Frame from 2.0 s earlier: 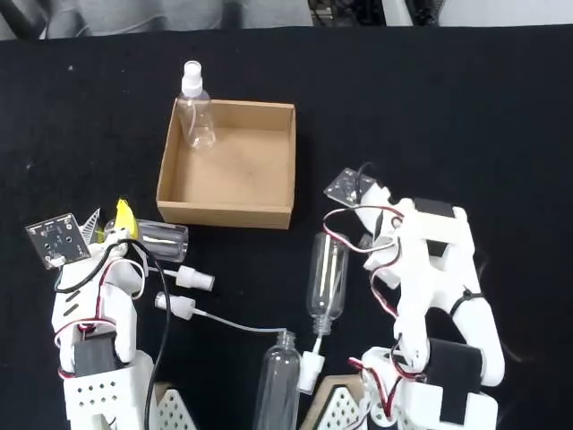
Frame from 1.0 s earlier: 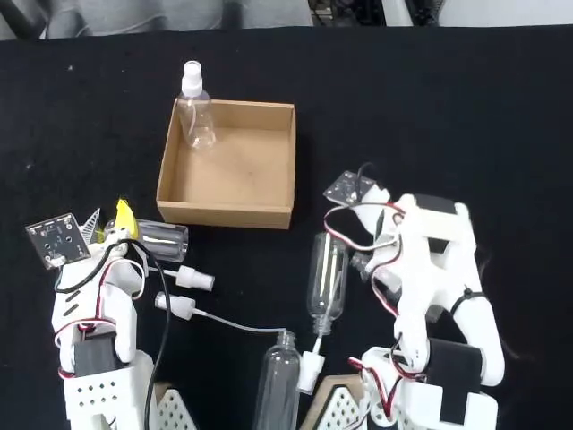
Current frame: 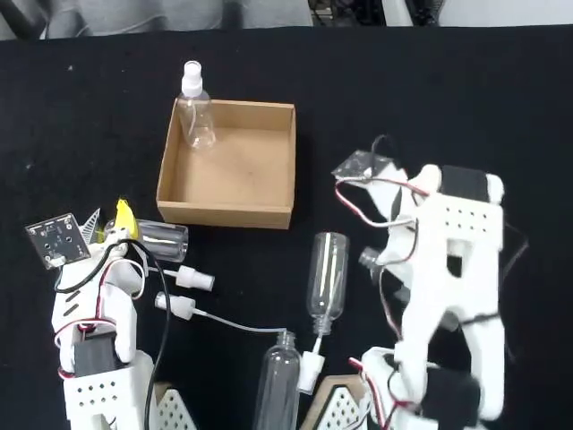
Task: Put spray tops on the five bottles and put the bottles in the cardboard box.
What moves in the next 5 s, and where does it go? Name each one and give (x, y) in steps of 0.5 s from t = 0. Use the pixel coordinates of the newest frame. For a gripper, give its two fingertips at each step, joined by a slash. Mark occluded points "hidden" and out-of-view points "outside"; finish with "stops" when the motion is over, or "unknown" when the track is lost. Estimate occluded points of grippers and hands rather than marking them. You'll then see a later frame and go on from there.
clear plastic bottle: (411, 290) (372, 278) (332, 264) (298, 247) (289, 234) (290, 227) (289, 226) (291, 228) stops
left gripper: (99, 209)/(121, 199) (99, 209)/(121, 199) (99, 209)/(121, 199) (99, 209)/(121, 199) (98, 210)/(119, 200) (90, 219)/(111, 208) (78, 217)/(101, 205) (68, 207)/(92, 195) (59, 196)/(84, 185) (43, 196)/(69, 184) (55, 207)/(79, 206)
right gripper: (396, 300)/(415, 270) (354, 286)/(377, 259) (312, 272)/(339, 247) (277, 257)/(306, 230) (270, 247)/(299, 219) (271, 241)/(301, 215) (271, 241)/(302, 214) (273, 243)/(303, 216) stops

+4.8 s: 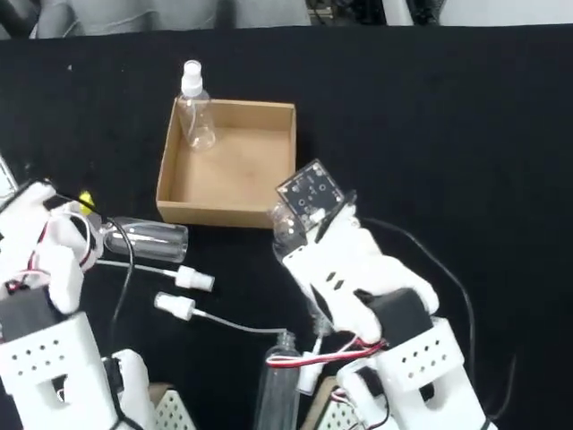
clear plastic bottle: (144, 239) (144, 239) (144, 239) (144, 239) (144, 239) (143, 238) (143, 243) (143, 251) (143, 256) (142, 261) (141, 262)
white spray top with tube: (97, 233) (97, 233) (97, 233) (97, 233) (97, 233) (96, 234) (94, 243) (93, 252) (94, 254) (83, 260) (59, 268)
white spray top with tube: (176, 274) (176, 274) (176, 274) (176, 274) (176, 274) (176, 274) (175, 276) (175, 281) (175, 289) stops
left gripper: (56, 201)/(85, 192) (53, 216)/(69, 226) (52, 227)/(56, 251) (52, 230)/(51, 257) (53, 231)/(51, 259) (64, 230)/(59, 262) (72, 232)/(65, 262) (72, 236)/(66, 260) (72, 239)/(66, 260) (61, 245)/(56, 264) (36, 255)/(32, 273)

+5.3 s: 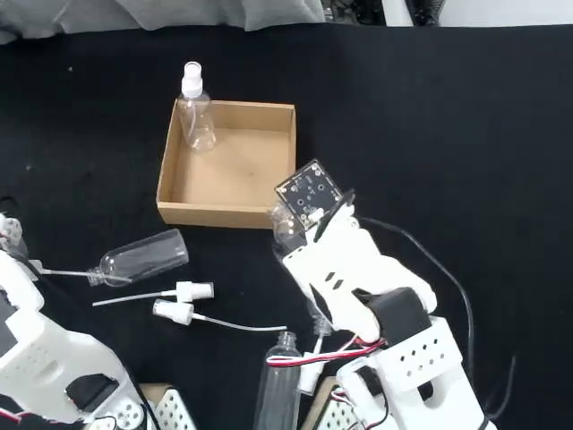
clear plastic bottle: (292, 232) (292, 232) (292, 232) (291, 236) (293, 241) (288, 245) (278, 250) (268, 253) (259, 254) stops
clear plastic bottle: (141, 259) (142, 263) (150, 263) stops
white spray top with tube: (46, 271) (25, 278) (13, 282) (5, 277) (13, 251) (36, 214) (64, 183) (92, 176) (94, 175) (95, 177) (99, 187)
left gripper: (23, 259)/(19, 277) (4, 265)/(1, 282) outside outside outside outside (22, 159)/(25, 142) (55, 151)/(58, 135) (54, 151)/(58, 136) (53, 157)/(56, 142) (57, 168)/(60, 155)
right gripper: (274, 246)/(304, 219) (274, 246)/(304, 219) (274, 246)/(304, 219) (271, 250)/(302, 221) (269, 252)/(301, 221) (262, 255)/(295, 223) (250, 261)/(284, 226) (240, 266)/(273, 230) (231, 267)/(263, 231) (229, 267)/(262, 231) (227, 264)/(260, 228)

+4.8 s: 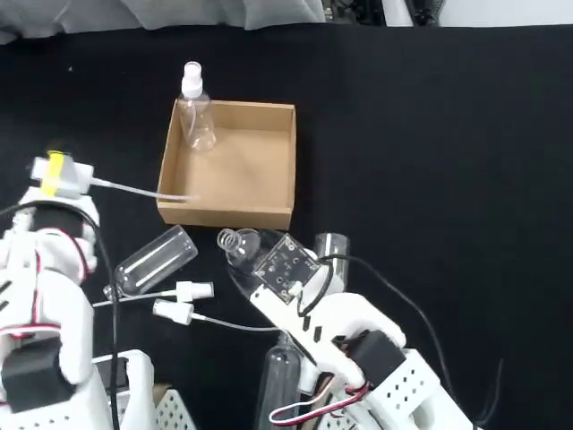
white spray top with tube: (96, 183) (103, 192) (111, 202) (114, 211) (135, 219) (129, 219) (124, 214) (121, 212) (121, 216) (125, 218) (129, 212)
left gripper: (54, 165)/(56, 150) (62, 174)/(66, 161) (70, 183)/(76, 171) (75, 191)/(82, 181) (97, 195)/(107, 186) (91, 196)/(100, 186) (86, 193)/(93, 183) (81, 192)/(89, 182) (81, 195)/(89, 185) (87, 196)/(95, 186) (92, 191)/(99, 181)

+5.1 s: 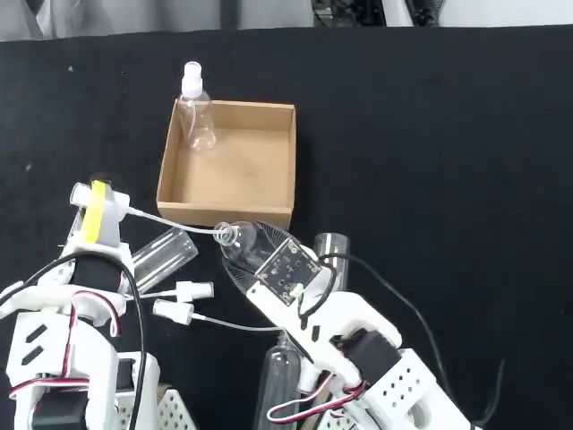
white spray top with tube: (130, 211) (137, 204) (160, 210) (181, 216) (198, 224) (214, 233) (218, 237) (226, 241) stops
left gripper: (93, 190)/(100, 179) (100, 185)/(108, 174) (127, 188)/(136, 177) (152, 191)/(162, 182) (171, 199)/(184, 190) (191, 207)/(207, 198) (199, 212)/(221, 206) (195, 226)/(233, 222) (187, 225)/(250, 217) (174, 215)/(231, 200) (148, 205)/(201, 181)

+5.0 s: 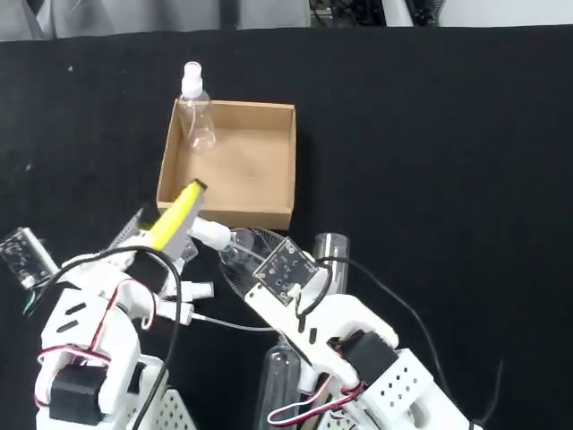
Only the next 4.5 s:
white spray top with tube: (226, 241) (228, 234) (229, 239) (234, 236) (236, 236) (238, 236) (243, 237) (249, 241) (252, 247) (254, 252)
left gripper: (148, 205)/(201, 181) (129, 194)/(178, 161) (141, 196)/(191, 168) (170, 199)/(224, 182) (167, 201)/(218, 180) (165, 202)/(215, 180) (177, 204)/(231, 190) (178, 202)/(235, 192) (166, 197)/(223, 184) (156, 193)/(213, 177)
right gripper: (220, 262)/(252, 228) (218, 255)/(252, 218) (220, 260)/(255, 224) (226, 255)/(260, 222) (227, 254)/(261, 221) (228, 253)/(261, 220) (229, 253)/(262, 219) (230, 254)/(264, 220) (231, 256)/(264, 223) (231, 258)/(265, 225)

